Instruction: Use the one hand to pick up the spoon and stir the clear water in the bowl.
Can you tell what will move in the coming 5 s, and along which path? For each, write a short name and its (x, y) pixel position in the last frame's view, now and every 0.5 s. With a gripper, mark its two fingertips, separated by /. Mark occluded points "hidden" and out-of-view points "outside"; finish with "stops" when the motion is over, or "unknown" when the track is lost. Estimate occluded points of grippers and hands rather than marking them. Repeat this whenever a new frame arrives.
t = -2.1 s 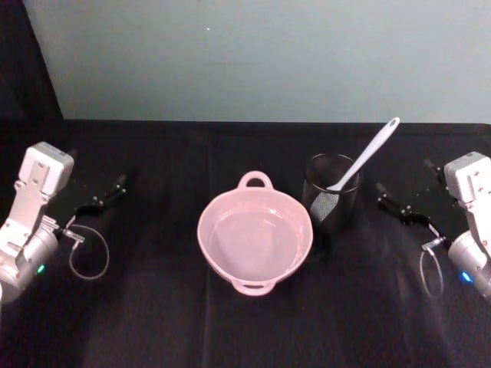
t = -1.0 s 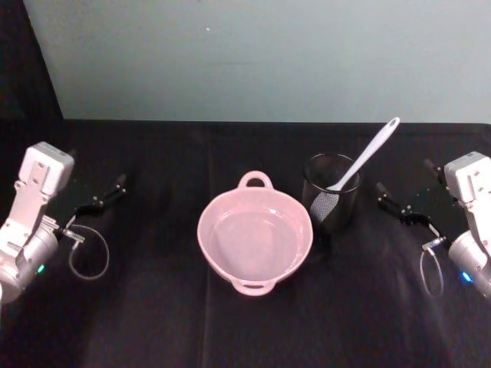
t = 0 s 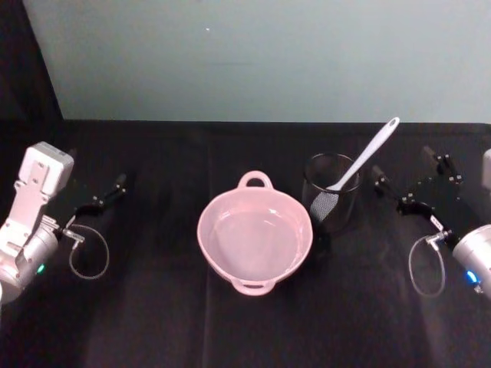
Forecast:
white silicone spatula spoon: (352, 172) (352, 172) (352, 172) (352, 172) (352, 172) (352, 172) (352, 172) (351, 171) (361, 148) (352, 122) (308, 123)
robot's right gripper: (374, 172)/(422, 152) (375, 144)/(416, 144) (374, 134)/(408, 145) (370, 128)/(402, 140) (365, 125)/(397, 138) (367, 126)/(394, 136) (375, 129)/(388, 134) (381, 131)/(385, 133) (380, 109)/(386, 109) (369, 71)/(376, 69) (314, 63)/(320, 60)

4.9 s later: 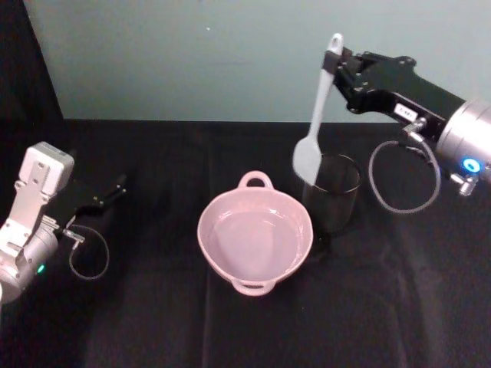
white silicone spatula spoon: (317, 113) (272, 161) (265, 195) (239, 208) (231, 184) (261, 180) (253, 205) (225, 213) (225, 191) (256, 177) (274, 195)
robot's right gripper: (327, 61)/(333, 57) (274, 111)/(279, 107) (264, 153)/(269, 149) (233, 173)/(238, 169) (224, 141)/(229, 137) (258, 136)/(263, 132) (248, 167)/(254, 162) (214, 173)/(220, 169) (213, 146)/(219, 143) (253, 134)/(259, 131) (270, 155)/(276, 151)

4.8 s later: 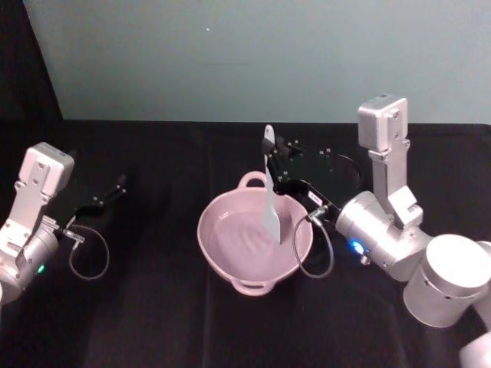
white silicone spatula spoon: (270, 187) (280, 208) (277, 205) (271, 207) (257, 213) (236, 196) (266, 180) (271, 193) (248, 209) (241, 195) (262, 184)
robot's right gripper: (265, 146)/(271, 143) (278, 170)/(284, 166) (277, 187)/(283, 182) (285, 165)/(291, 160) (254, 185)/(259, 181) (234, 161)/(240, 157) (270, 141)/(276, 137) (278, 166)/(284, 162) (246, 175)/(252, 171) (237, 160)/(243, 156) (266, 146)/(272, 143)

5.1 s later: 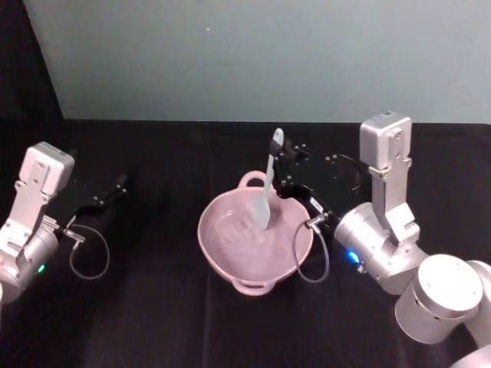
white silicone spatula spoon: (267, 182) (253, 194) (240, 206) (241, 207) (266, 191) (276, 195) (256, 209) (240, 198) (255, 184) (260, 183) (250, 186)
robot's right gripper: (272, 146)/(278, 143) (278, 166)/(284, 163) (251, 183)/(257, 179) (228, 171)/(234, 167) (256, 149)/(262, 146) (280, 152)/(286, 149) (253, 174)/(259, 170) (227, 160)/(233, 157) (251, 139)/(257, 136) (271, 152)/(277, 149) (245, 176)/(251, 173)

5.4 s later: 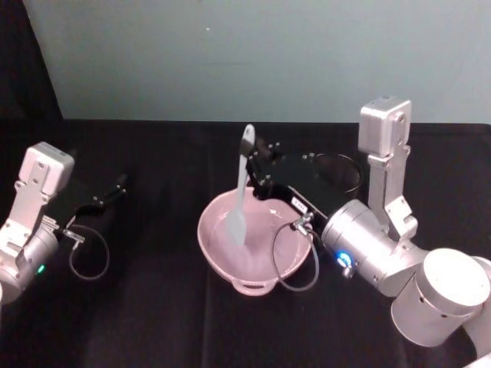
white silicone spatula spoon: (241, 188) (288, 153) (336, 117) (371, 113) (361, 120) (354, 141) (347, 159) (345, 162) (344, 164) (347, 167) (348, 170)
robot's right gripper: (242, 147)/(248, 144) (290, 104)/(296, 102) (360, 66)/(366, 66) (401, 64)/(407, 65) (391, 73)/(397, 74) (377, 100)/(382, 102) (374, 116)/(379, 118) (371, 121)/(377, 123) (370, 121)/(376, 123) (360, 115)/(384, 123) (353, 114)/(392, 127)

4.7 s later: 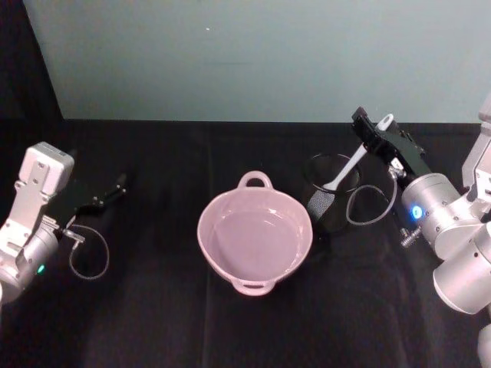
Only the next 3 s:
robot's right gripper: (357, 114)/(387, 125) (353, 114)/(392, 127) (354, 117)/(395, 129) (371, 143)/(417, 148) (404, 169)/(456, 168) (423, 185)/(476, 183) (423, 185)/(476, 184)

